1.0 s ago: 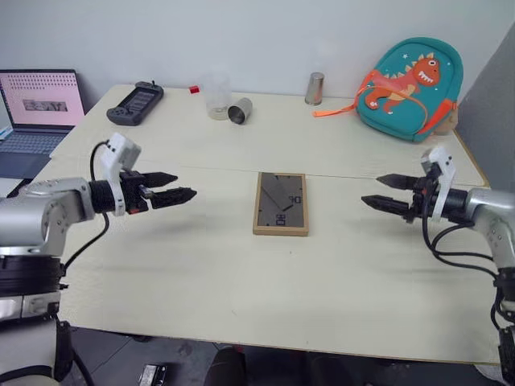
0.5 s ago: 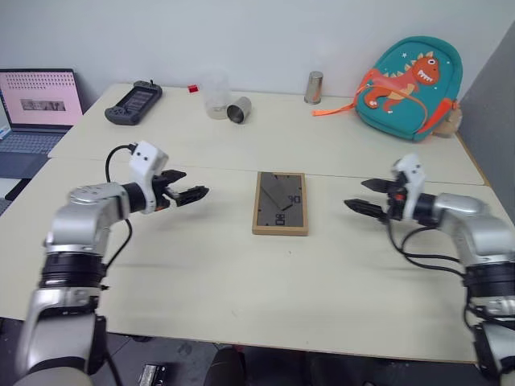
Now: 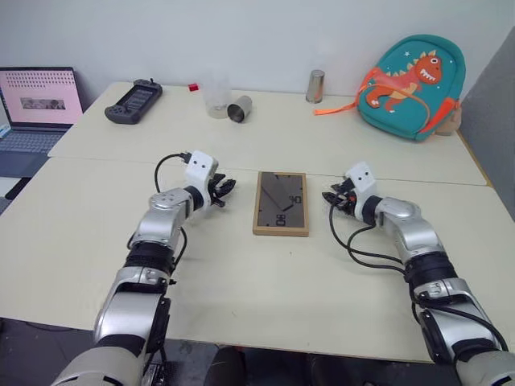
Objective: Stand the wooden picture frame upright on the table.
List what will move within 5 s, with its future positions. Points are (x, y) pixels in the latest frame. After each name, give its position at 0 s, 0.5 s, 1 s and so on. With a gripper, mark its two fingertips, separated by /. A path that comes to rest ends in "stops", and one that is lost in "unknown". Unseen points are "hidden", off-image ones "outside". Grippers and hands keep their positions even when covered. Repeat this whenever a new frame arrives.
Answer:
wooden picture frame: (282, 203) (284, 208) (289, 226) (294, 240) (299, 255) (287, 256) (287, 256) (287, 256) (274, 250) (279, 247) (287, 208)
left gripper: (236, 182)/(225, 175) (255, 196)/(251, 193) (259, 214)/(257, 211) (261, 223)/(260, 220) (264, 232)/(262, 229) (243, 227)/(241, 224) (214, 244)/(214, 252) (254, 261)/(254, 263) (273, 269)/(268, 273) (271, 258)/(267, 262) (279, 220)/(274, 225)
right gripper: (322, 194)/(331, 187) (312, 199)/(315, 196) (315, 218)/(316, 216) (321, 237)/(323, 234) (328, 256)/(330, 253) (342, 247)/(344, 245) (349, 249)/(351, 248) (328, 261)/(330, 259) (304, 259)/(306, 257) (313, 262)/(315, 260) (317, 229)/(322, 223)

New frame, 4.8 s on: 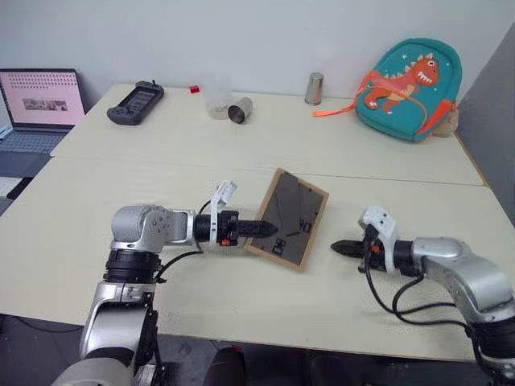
wooden picture frame: (287, 219) (287, 192) (287, 173) (284, 179) (283, 190) (280, 187) (286, 194) (294, 204) (297, 197) (297, 183) (293, 174)
left gripper: (278, 229)/(274, 234) (279, 206)/(275, 211) (279, 190)/(275, 195) (274, 194)/(271, 198) (272, 203)/(268, 208) (270, 200)/(266, 205) (276, 206)/(272, 211) (282, 216)/(278, 221) (251, 196)/(244, 206) (236, 186)/(221, 186) (246, 196)/(220, 177)
right gripper: (331, 247)/(332, 244) (296, 201)/(308, 190) (279, 181)/(300, 162) (319, 196)/(335, 168) (330, 160)/(325, 185) (336, 163)/(324, 197) (324, 159)/(315, 194) (306, 175)/(307, 185) (312, 173)/(312, 183) (304, 179)/(307, 184) (288, 195)/(296, 190)

